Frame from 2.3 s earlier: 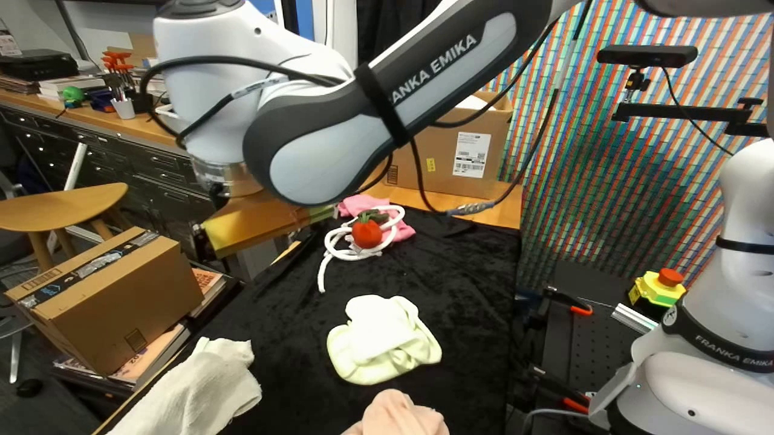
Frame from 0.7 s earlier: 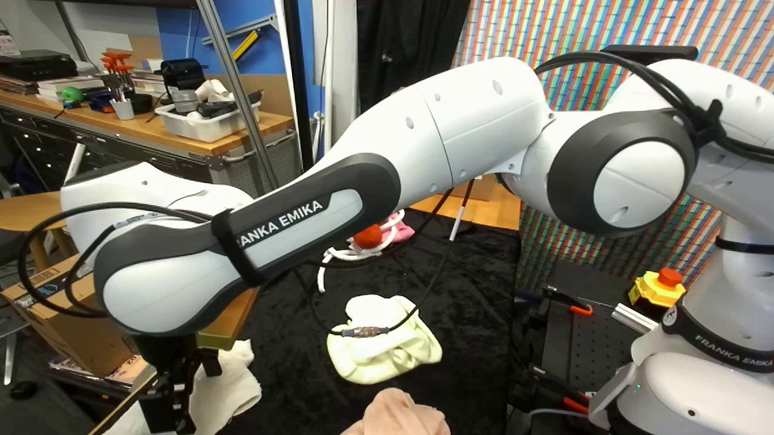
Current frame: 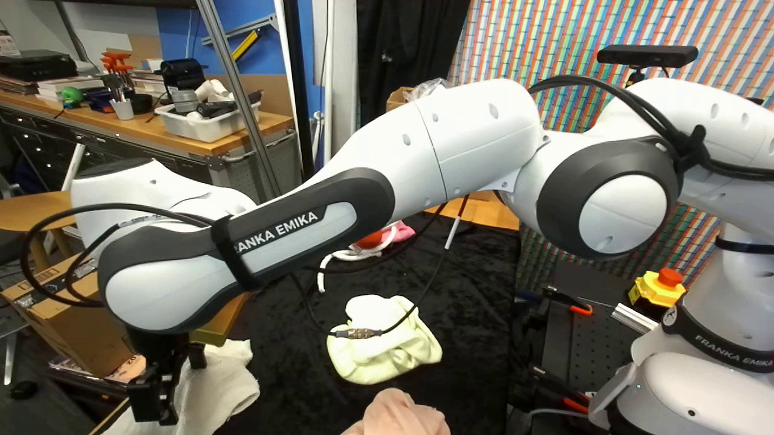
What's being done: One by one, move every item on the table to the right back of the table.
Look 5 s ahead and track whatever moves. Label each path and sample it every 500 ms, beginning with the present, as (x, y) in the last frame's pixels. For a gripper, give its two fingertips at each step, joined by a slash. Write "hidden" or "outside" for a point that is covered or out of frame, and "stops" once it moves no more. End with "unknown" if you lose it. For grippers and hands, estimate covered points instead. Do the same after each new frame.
white towel: (193, 393) (191, 395) (189, 397) (189, 393) (195, 366) (212, 314) (255, 273) (296, 249) (339, 248) (358, 243) (367, 234)
gripper: (201, 365)/(174, 416) (189, 364)/(168, 418) (191, 361)/(177, 401) (188, 376)/(185, 385) (195, 350)/(192, 357) (209, 285)/(205, 291) (251, 240)/(246, 244) (293, 219)/(289, 222) (345, 216)/(340, 217) (373, 215)/(368, 215) (379, 199)/(375, 198)

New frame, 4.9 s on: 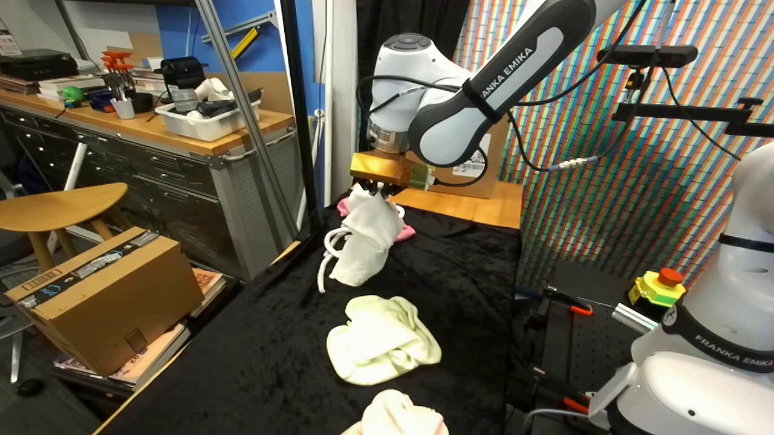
white towel: (366, 236) (371, 221) (377, 232) (381, 239) stops
gripper: (379, 202)/(374, 201) (383, 183)/(380, 181) (385, 190)/(375, 185) (389, 199)/(360, 187) (369, 223)/(327, 216) (367, 256)/(321, 264) (383, 273)/(348, 295) (398, 279)/(370, 306) (420, 283)/(397, 309) (418, 302)/(400, 330) (408, 312)/(394, 341)

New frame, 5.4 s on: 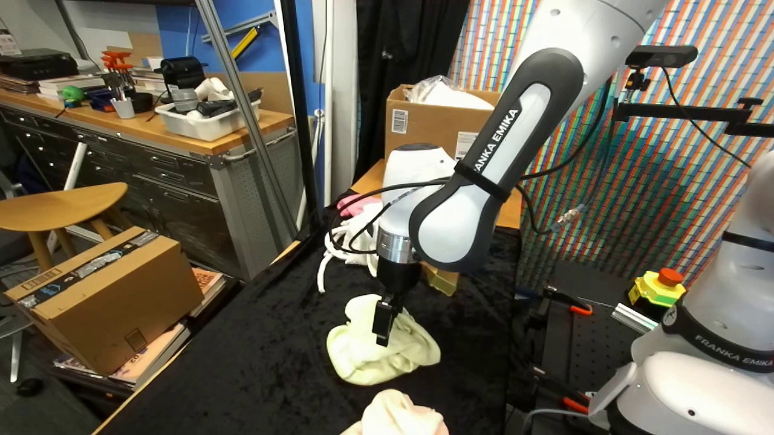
pale green cloth: (382, 341) (383, 341) (385, 342) (384, 342) (382, 342) (379, 341) (370, 333) (364, 296) (369, 255) (381, 242) (387, 241)
gripper: (395, 313)/(383, 342) (406, 335)/(396, 367) (412, 344)/(403, 377) (404, 336)/(394, 368) (398, 331)/(387, 359) (390, 332)/(385, 343) (383, 325)/(381, 330) (370, 265)/(366, 268) (383, 218)/(378, 219) (408, 205)/(403, 205) (426, 218)/(402, 217)

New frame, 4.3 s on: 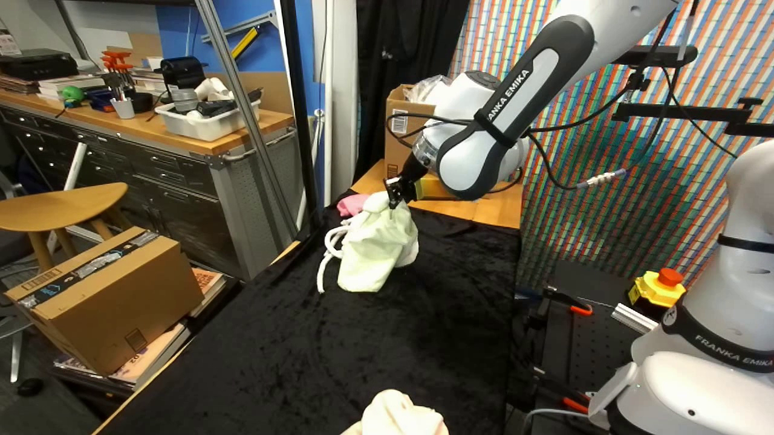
gripper: (395, 208)/(391, 208) (421, 212)/(405, 210) (429, 219)/(396, 218) (417, 225)/(382, 231) (395, 257)/(361, 279) (383, 291)/(354, 330) (382, 333)/(360, 383) (381, 357)/(361, 408) (388, 366)/(382, 419) (391, 392)/outside (396, 413)/outside

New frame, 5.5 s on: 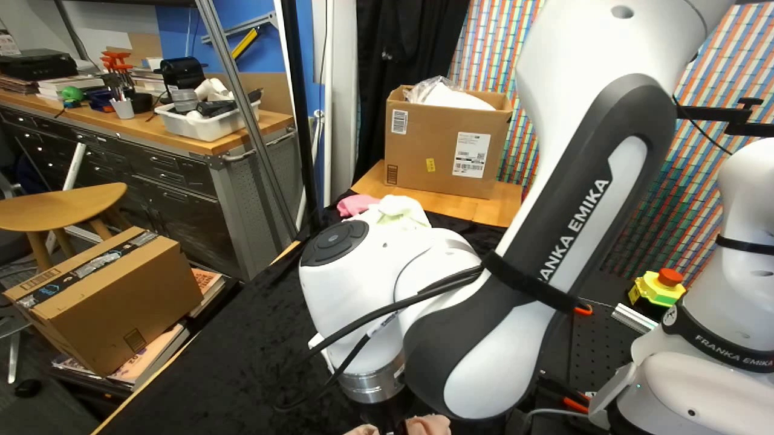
peach cloth: (400, 431) (385, 425) (368, 390) (348, 314) (355, 237) (369, 214) (374, 224) (375, 231) stops
gripper: outside outside (362, 367)/(360, 374) (346, 251)/(342, 255) (359, 177)/(354, 178) (383, 150)/(378, 149) (397, 140)/(386, 137) (400, 158)/(368, 153) (412, 212)/(370, 218) (478, 207)/(448, 233) (507, 168)/(494, 198)

